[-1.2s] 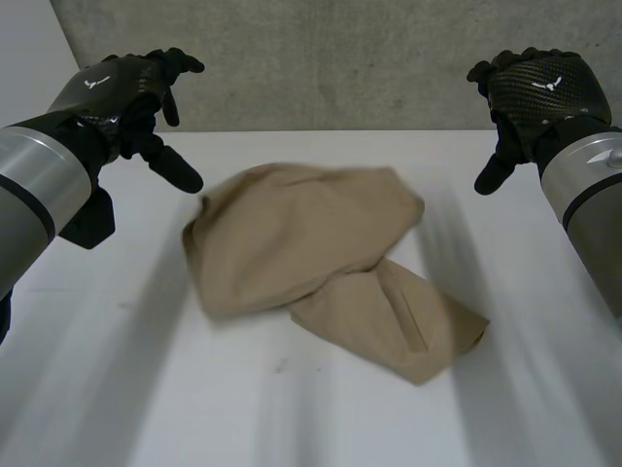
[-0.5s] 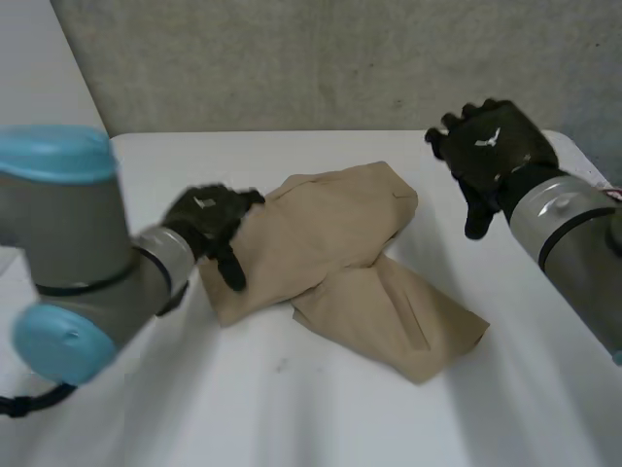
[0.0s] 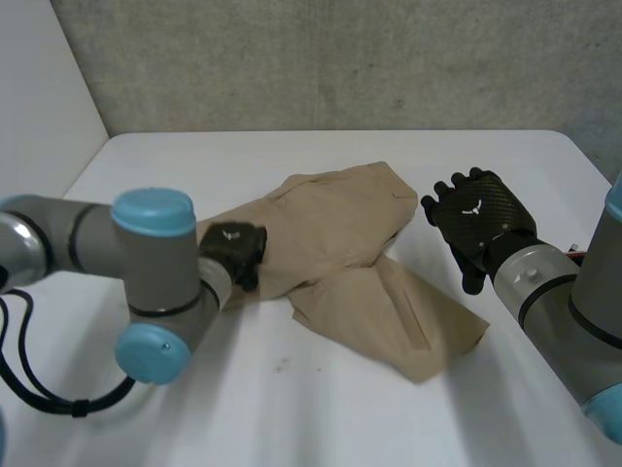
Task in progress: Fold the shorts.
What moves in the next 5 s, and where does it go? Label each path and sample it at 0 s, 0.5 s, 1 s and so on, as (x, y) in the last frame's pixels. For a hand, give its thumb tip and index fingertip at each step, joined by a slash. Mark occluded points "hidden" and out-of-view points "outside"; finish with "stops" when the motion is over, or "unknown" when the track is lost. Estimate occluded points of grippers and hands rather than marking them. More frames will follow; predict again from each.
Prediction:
khaki shorts: (332, 268) (326, 259) (319, 251) (319, 254) (321, 258) (335, 249) (350, 240) (349, 241) (347, 241) (347, 245) (350, 247)
left black gloved robot hand: (251, 287)/(261, 260) (236, 234)/(245, 192) (221, 180)/(228, 124) (201, 175)/(211, 98) (223, 292)/(248, 201) (242, 315)/(273, 219) (266, 320)/(299, 227) (298, 338)/(327, 273) (228, 292)/(248, 242) (217, 288)/(234, 215) (229, 335)/(246, 262)
right black gloved robot hand: (471, 290)/(426, 202) (478, 281)/(444, 192) (486, 273)/(462, 181) (492, 268)/(467, 174) (414, 271)/(390, 219) (441, 217)/(423, 164) (476, 193)/(460, 130) (430, 313)/(405, 261) (428, 299)/(417, 274) (458, 267)/(452, 250) (481, 255)/(477, 241)

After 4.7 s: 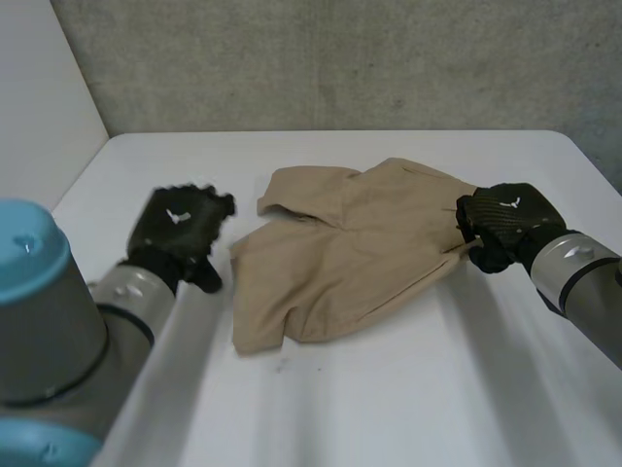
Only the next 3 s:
khaki shorts: (348, 247) (352, 247) (356, 239) (338, 282) (350, 306) (353, 306) (351, 301)
left black gloved robot hand: (216, 287)/(231, 206) (238, 367)/(257, 299) (192, 280)/(203, 253) (155, 295)/(171, 263) (224, 272)/(237, 247) (234, 266)/(247, 240) (231, 260)/(243, 236)
right black gloved robot hand: (472, 255)/(467, 239) (487, 255)/(483, 241) (497, 272)/(489, 257) (564, 271)/(555, 255) (534, 299)/(525, 287) (495, 382)/(467, 317) (483, 398)/(465, 366)

